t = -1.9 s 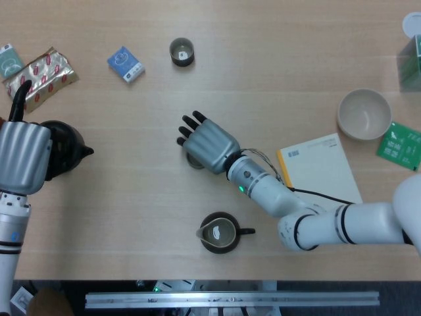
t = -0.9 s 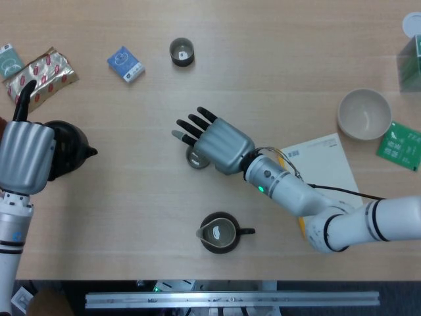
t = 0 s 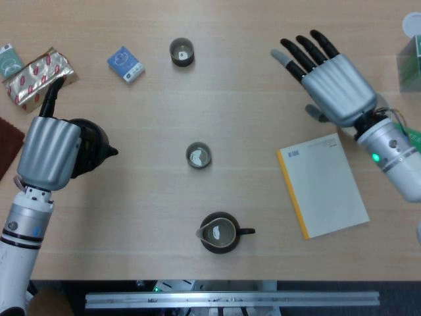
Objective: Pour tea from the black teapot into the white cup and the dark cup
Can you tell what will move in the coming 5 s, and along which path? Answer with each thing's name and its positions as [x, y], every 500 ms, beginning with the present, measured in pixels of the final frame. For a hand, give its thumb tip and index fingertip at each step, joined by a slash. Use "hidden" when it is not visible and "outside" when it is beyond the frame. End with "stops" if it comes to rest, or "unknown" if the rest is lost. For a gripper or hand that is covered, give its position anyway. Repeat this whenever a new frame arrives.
black teapot: [83, 146] [91, 144] [105, 144] [131, 144] [149, 141] [160, 137] [163, 135] stops
left robot hand: [86, 149]/[80, 133] [94, 147]/[89, 131] [110, 146]/[105, 131] [138, 146]/[136, 130] [160, 144]/[160, 129] [173, 141]/[174, 127] [177, 141]/[179, 127] [179, 144]/[182, 130] stops
right robot hand: [307, 108]/[272, 52] [360, 130]/[333, 69] [389, 157]/[368, 97] [403, 167]/[384, 106] [412, 168]/[395, 107] [417, 168]/[401, 107] [420, 168]/[405, 107] [420, 168]/[408, 107] [420, 167]/[411, 105] stops

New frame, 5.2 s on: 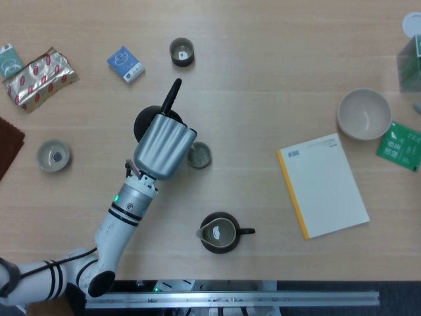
black teapot: [162, 131] [160, 130] [160, 130] [166, 138] [157, 136] [133, 134] [124, 140] [125, 142] [127, 143] [128, 143] [131, 144]
left robot hand: [178, 146]/[182, 134] [178, 146]/[182, 134] [178, 146]/[181, 134] [180, 147]/[183, 133] [164, 137]/[163, 123] [137, 134]/[132, 119] [128, 139]/[122, 125] [129, 142]/[124, 128] [130, 143]/[125, 129] [130, 144]/[128, 131] [130, 146]/[134, 132]

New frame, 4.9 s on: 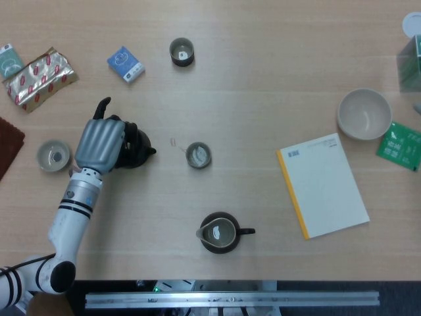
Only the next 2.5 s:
left robot hand: [130, 146]/[134, 133] [130, 147]/[142, 124] [129, 152]/[142, 109] [103, 148]/[109, 103] [64, 160]/[65, 120] [40, 173]/[38, 134]

